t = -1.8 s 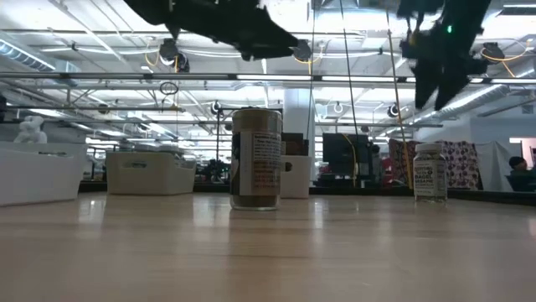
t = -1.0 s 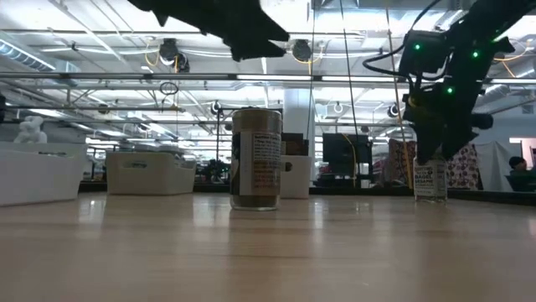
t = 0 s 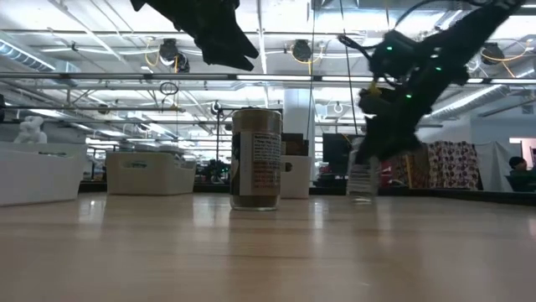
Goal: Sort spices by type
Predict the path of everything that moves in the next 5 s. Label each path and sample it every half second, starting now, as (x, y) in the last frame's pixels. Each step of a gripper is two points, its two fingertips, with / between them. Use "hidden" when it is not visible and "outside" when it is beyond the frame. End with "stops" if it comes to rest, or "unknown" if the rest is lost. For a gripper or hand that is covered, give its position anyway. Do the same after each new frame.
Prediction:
bagel sesame seasoning jar: (363, 169) (289, 159) hidden hidden hidden hidden hidden hidden hidden hidden (225, 124)
robot's left gripper: (253, 69)/(257, 56) (245, 80)/(247, 69) (230, 94)/(230, 85) (230, 94)/(230, 84) (245, 92)/(247, 83) (274, 115)/(278, 107) (282, 139)/(285, 134) (274, 149)/(280, 146) (273, 151)/(277, 148) (273, 145)/(275, 142) (236, 103)/(236, 96)
robot's right gripper: (360, 162)/(368, 167) (289, 149)/(294, 151) (264, 158)/(267, 161) (268, 139)/(272, 147) (319, 87)/(318, 101) (357, 56)/(356, 72) (372, 63)/(374, 84) stops

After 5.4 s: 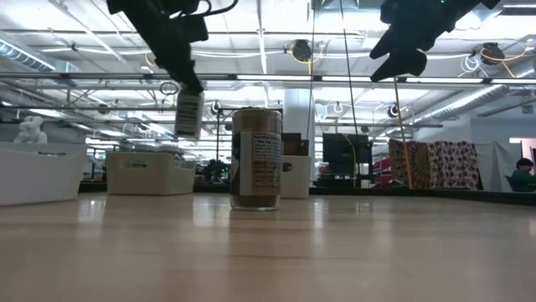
bagel sesame seasoning jar: (189, 112) (169, 125) (159, 141) (163, 160) (164, 165) stops
robot's left gripper: (204, 96)/(202, 92) (180, 109)/(178, 108) (169, 131)/(166, 131) (178, 151)/(174, 151) (180, 151)/(177, 152) (180, 151)/(177, 152) (172, 153)/(167, 155) (171, 153)/(166, 155) (172, 153)/(167, 155) (175, 151)/(170, 153) (183, 140)/(178, 142)

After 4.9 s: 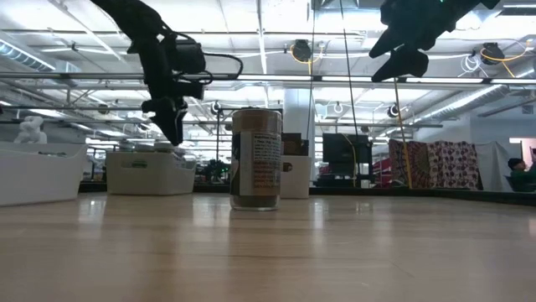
glass jar of brown spice: (255, 159) (255, 159) (255, 159) (255, 159) (255, 159) (255, 159) (255, 159) (255, 159) (250, 154) (245, 150) (183, 114)
robot's left gripper: (181, 143)/(176, 146) (200, 103)/(197, 95) (257, 44)/(246, 31) (272, 71)/(253, 59) (289, 79)/(269, 72) (275, 91)/(254, 81) (273, 100)/(239, 88) (279, 126)/(248, 122) (277, 138)/(247, 136) (266, 132)/(243, 129) (194, 94)/(188, 78)

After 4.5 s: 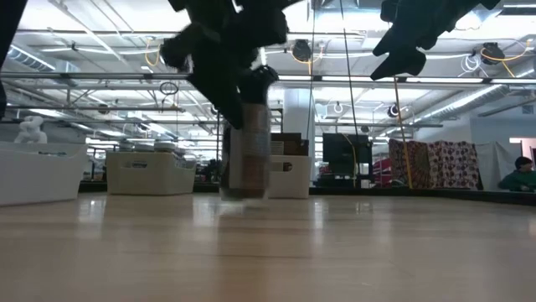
glass jar of brown spice: (245, 150) (183, 114) (120, 78) (64, 99) (47, 130) (58, 148) (63, 156) stops
robot's left gripper: (266, 132)/(243, 129) (194, 94)/(188, 78) (131, 73)/(142, 62) (71, 85)/(87, 79) (57, 123)/(73, 123) (69, 136)/(84, 137) (70, 135)/(86, 137) (76, 121)/(88, 120) (111, 71)/(135, 49) (87, 17)/outside outside
robot's right gripper: (373, 55)/(372, 77) (372, 54)/(369, 75) (364, 45)/(360, 65) (355, 58)/(352, 76) (350, 62)/(347, 80) (318, 34)/(314, 56) (308, 45)/(308, 46) (310, 41)/(310, 41) (325, 11)/(325, 11) outside outside

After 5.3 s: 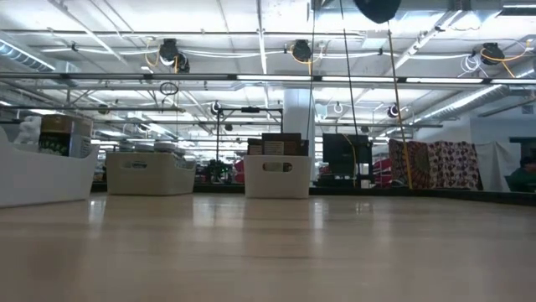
glass jar of brown spice: hidden hidden hidden hidden hidden hidden hidden (5, 120) (14, 148) stops
robot's left gripper: outside outside outside outside outside outside (18, 61)/outside (11, 106)/outside (26, 130)/outside (35, 131)/outside (25, 116)/outside

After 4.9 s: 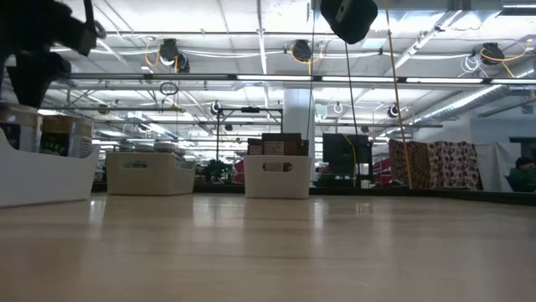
robot's left gripper: (30, 120)/outside (43, 102)/(10, 88) (25, 86)/(2, 66) outside outside outside outside (7, 92)/(7, 92) outside outside outside

